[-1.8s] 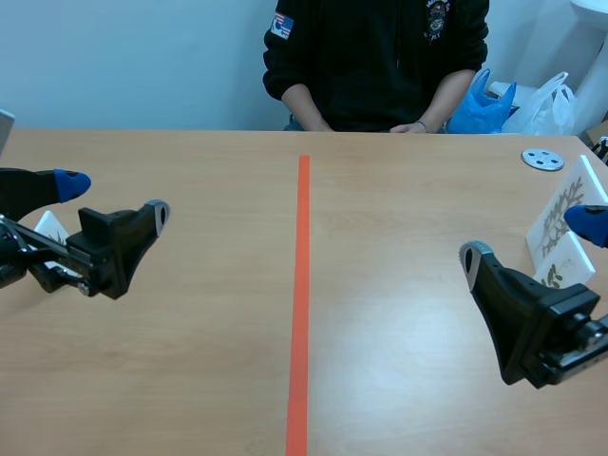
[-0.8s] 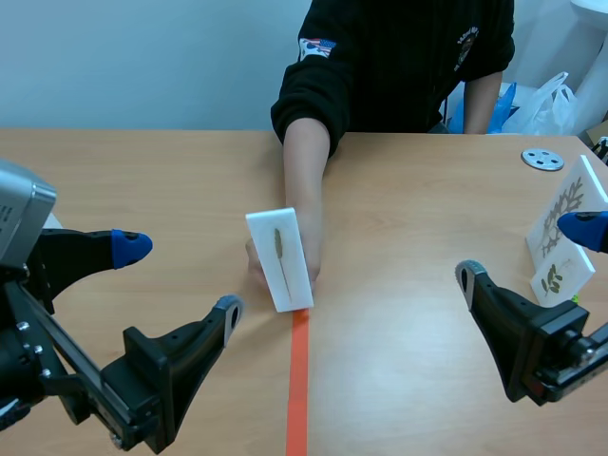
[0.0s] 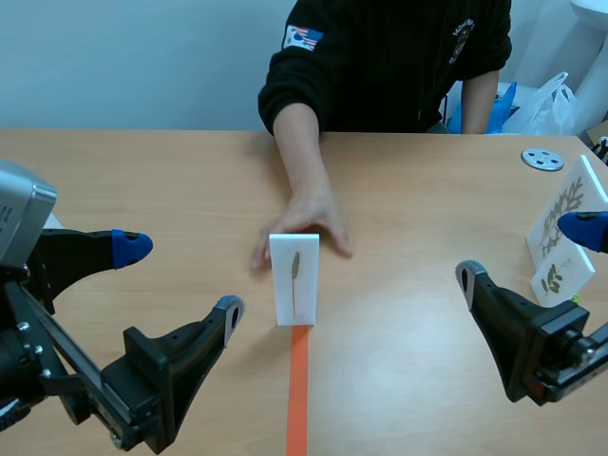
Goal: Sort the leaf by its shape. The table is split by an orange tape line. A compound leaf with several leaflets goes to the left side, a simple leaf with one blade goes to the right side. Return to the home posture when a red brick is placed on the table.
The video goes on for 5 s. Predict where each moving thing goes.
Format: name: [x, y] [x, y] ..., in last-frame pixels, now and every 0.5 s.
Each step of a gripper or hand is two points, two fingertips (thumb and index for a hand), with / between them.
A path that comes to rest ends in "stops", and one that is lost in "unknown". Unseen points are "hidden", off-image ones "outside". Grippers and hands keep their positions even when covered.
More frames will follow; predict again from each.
white card with grass spike picture: [295, 279] [295, 279] [295, 279] [295, 279] [295, 279] [295, 279] [295, 279] [296, 281] [296, 279] [260, 259] [144, 228]
red and green brick flower: hidden hidden hidden hidden hidden hidden hidden [540, 109] [528, 132] hidden hidden
hand on the left: [351, 254]/[256, 267] [316, 127]/[310, 137] [322, 128]/[315, 137] [328, 128]/[321, 138] [328, 111]/[317, 128] [325, 108]/[314, 124] [317, 121]/[308, 132] [310, 130]/[301, 138] [315, 131]/[305, 139] [344, 132]/[333, 143] [342, 133]/[333, 144]
hand on the right: outside [450, 132]/[466, 141] outside outside outside [453, 135]/[463, 142] [496, 116]/[506, 116] [530, 108]/[546, 104] [500, 131]/[523, 132] [451, 140]/[464, 147] outside
robot's left gripper: [149, 250]/[230, 299] [139, 254]/[215, 297] [169, 257]/[230, 294] [220, 259]/[272, 304] [251, 272]/[299, 320] [285, 267]/[333, 314] [282, 279]/[318, 318] [297, 292]/[303, 298] [300, 294]/[300, 295] [268, 272]/[269, 273] [144, 225]/[144, 225]
robot's right gripper: [468, 270]/[562, 227] [472, 282]/[564, 237] [488, 278]/[583, 233] [488, 278]/[583, 233] [488, 275]/[583, 230] [489, 271]/[585, 226] [490, 267]/[587, 222] stops

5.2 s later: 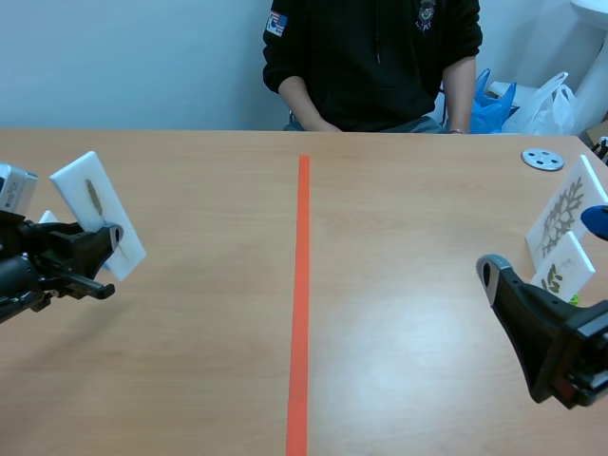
white card with grass spike picture: [98, 216] [37, 240] [27, 264] [34, 264] [42, 263] [47, 263] stops
red and green brick flower: hidden hidden hidden hidden hidden hidden hidden [385, 110] [352, 173] [311, 252] [303, 268]
hand on the left: [342, 134]/[333, 144] [342, 134]/[333, 144] [342, 134]/[333, 144] [350, 134]/[340, 144] [358, 133]/[348, 144] [366, 129]/[358, 141] [374, 109]/[377, 129] [383, 89]/[396, 116] [370, 165]/[352, 188] [351, 264]/[293, 281] [342, 217]/[274, 247]
robot's left gripper: [111, 230]/[112, 230] [50, 253]/[51, 253] [36, 276]/[36, 276] [51, 261]/[54, 260] [38, 262]/[66, 259] [3, 256]/[76, 250] outside/[43, 170] [24, 204]/[108, 220] [135, 275]/[207, 323] [127, 250]/[204, 292] [126, 247]/[203, 287]
robot's right gripper: [491, 264]/[588, 220] [491, 263]/[588, 220] [492, 261]/[589, 218] [492, 260]/[589, 218] [494, 257]/[590, 217] [491, 258]/[586, 218] [491, 257]/[586, 217] [489, 263]/[581, 221] [534, 274]/outside stops

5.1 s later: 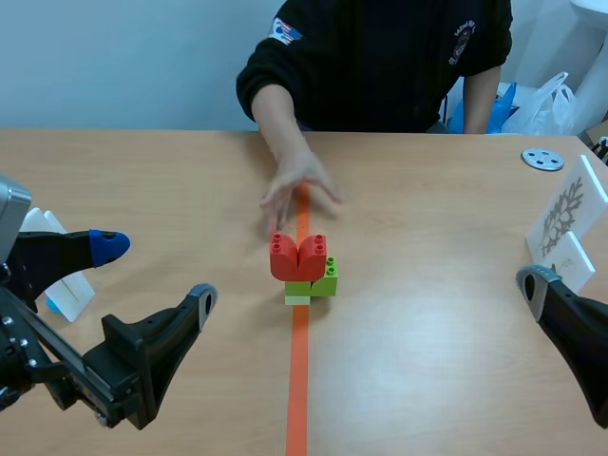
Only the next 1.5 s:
hand on the left: [341, 200]/[272, 234] [303, 128]/[291, 138] [305, 130]/[295, 139] [304, 130]/[295, 140]

